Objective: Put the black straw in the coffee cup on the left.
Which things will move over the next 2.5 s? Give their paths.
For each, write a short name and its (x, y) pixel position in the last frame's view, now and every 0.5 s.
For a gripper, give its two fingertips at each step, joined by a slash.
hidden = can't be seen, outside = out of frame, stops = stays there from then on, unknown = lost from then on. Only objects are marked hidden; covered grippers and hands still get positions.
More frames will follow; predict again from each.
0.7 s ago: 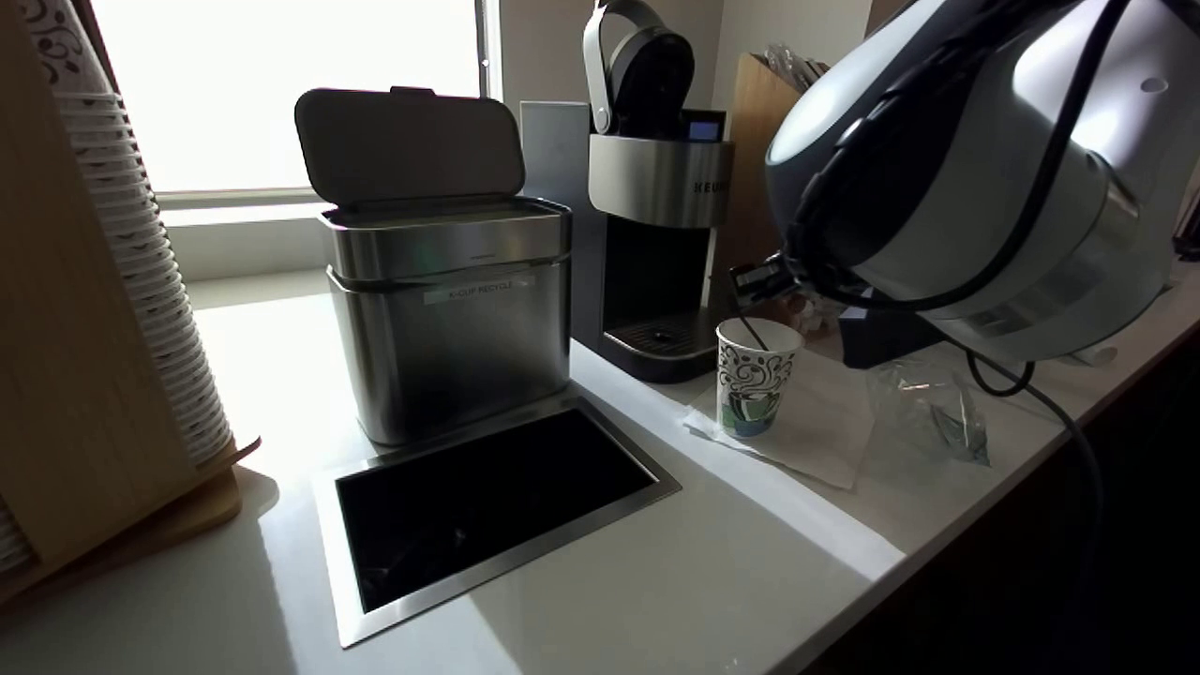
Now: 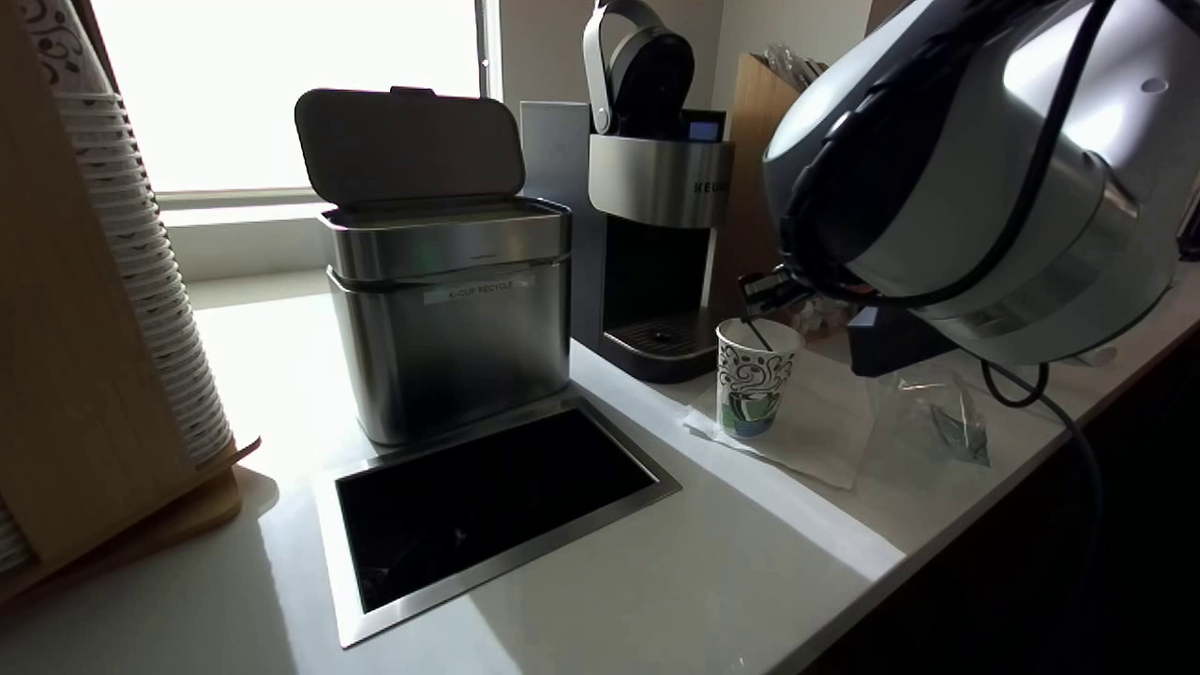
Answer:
black straw: (756, 334) (722, 326) (710, 305) (706, 285) (718, 282) (733, 289)
gripper: (741, 314)/(740, 314) (754, 307)/(721, 315) (769, 284)/(706, 297) (759, 264)/(704, 271) (767, 280)/(725, 287) (778, 258)/(744, 269)

